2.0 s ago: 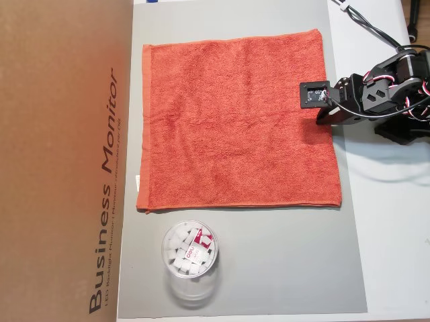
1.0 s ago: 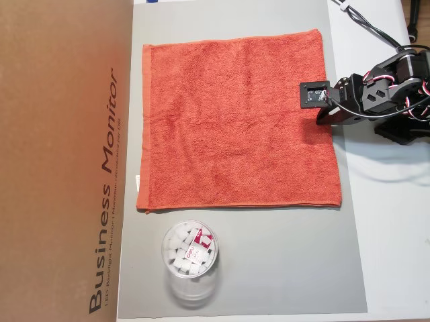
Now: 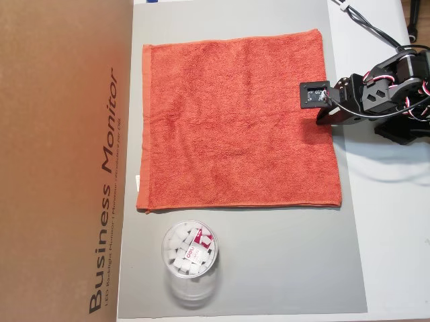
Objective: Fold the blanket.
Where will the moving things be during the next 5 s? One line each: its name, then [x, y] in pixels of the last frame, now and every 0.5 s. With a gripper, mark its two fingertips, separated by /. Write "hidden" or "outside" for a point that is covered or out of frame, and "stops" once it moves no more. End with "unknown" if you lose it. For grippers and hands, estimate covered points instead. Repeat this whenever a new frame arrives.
gripper: [317, 121]/[317, 121] [317, 120]/[317, 120] [314, 111]/[314, 111] [317, 99]/[317, 99] [334, 98]/[334, 98] [343, 91]/[343, 91] [351, 112]/[351, 112] [369, 142]/[356, 131] [371, 147]/[338, 124] [377, 160]/[342, 142] [375, 169]/[340, 155]

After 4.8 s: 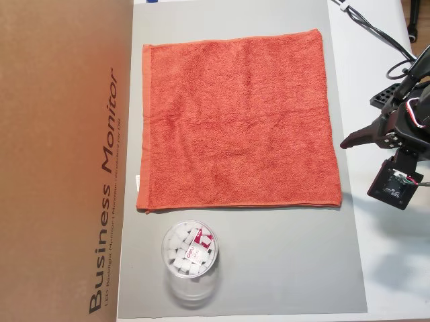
orange towel: [239, 123] [239, 123] [239, 123] [239, 123] [239, 123] [239, 123] [239, 123] [240, 124] [247, 129] stops
gripper: [380, 165]/[344, 150] [366, 178]/[332, 164] [356, 185]/[324, 172] [350, 195]/[319, 183] [347, 202]/[316, 191] [344, 201]/[320, 192] [339, 199]/[318, 190] [336, 199]/[325, 194] [337, 199]/[336, 199] [339, 200]/[338, 200] [348, 195]/[347, 195]

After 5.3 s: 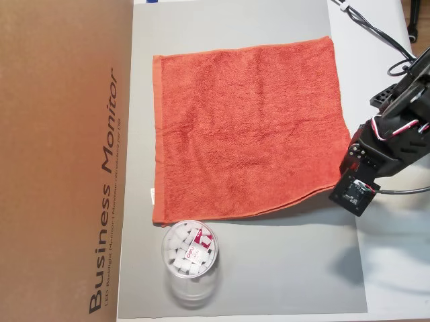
orange towel: [250, 130] [245, 127] [235, 122] [227, 118] [223, 116] [221, 114] [219, 112] [218, 109] [216, 104] stops
gripper: [347, 181]/[346, 181] [336, 154]/[335, 153] [312, 125]/[311, 124] [287, 99]/[286, 98] [265, 74]/[265, 73] [240, 52]/[240, 51] [220, 51]/[220, 50] [200, 44]/[200, 43] [179, 34]/[179, 33] [168, 41]/[168, 40] [168, 55]/[168, 54]

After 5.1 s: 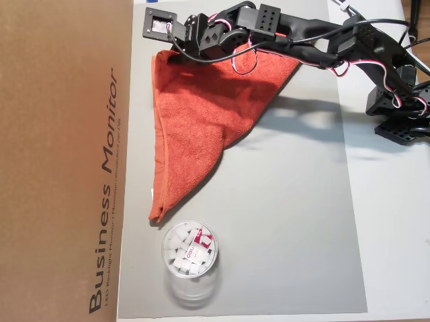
gripper: [167, 57]/[167, 56] [168, 64]/[169, 59] [168, 64]/[170, 46] [179, 61]/[181, 43] [181, 61]/[182, 42] [208, 32]/[217, 17] [245, 7]/[260, 1] [292, 5]/[308, 2] [311, 4]/[327, 7] [306, 12]/[319, 19] [307, 30]/[320, 36]

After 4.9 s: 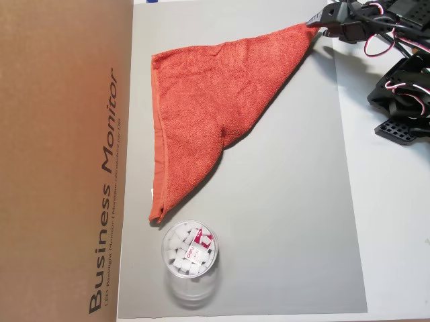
orange towel: [214, 106] [213, 107] [213, 107] [222, 102] [233, 94] [245, 86] [255, 75] [252, 73] [247, 73] [241, 77] [238, 86]
gripper: [306, 27]/[319, 33] [302, 38]/[316, 44] [298, 38]/[308, 41] [300, 38]/[301, 38] [316, 29]/[316, 29] [336, 6]/[337, 5] outside outside outside outside [236, 3]/[236, 2]

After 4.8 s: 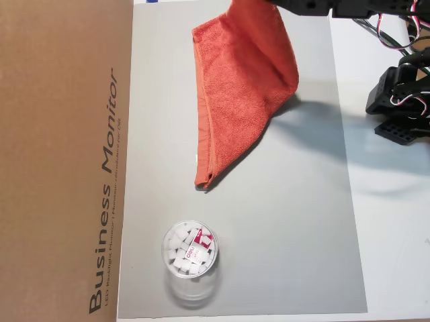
orange towel: [239, 81] [236, 92] [235, 101] [234, 101] [233, 103] [231, 106] [230, 108] [229, 110] [227, 113] [225, 116] [224, 119]
gripper: outside [223, 35]/[223, 34] [223, 71]/[222, 70] [220, 94]/[220, 93] [218, 126]/[217, 125] [210, 151]/[210, 150] [213, 165]/[212, 164] [209, 172]/[209, 171] [209, 177]/[209, 176] [205, 182]/[205, 182] [207, 188]/[195, 179]

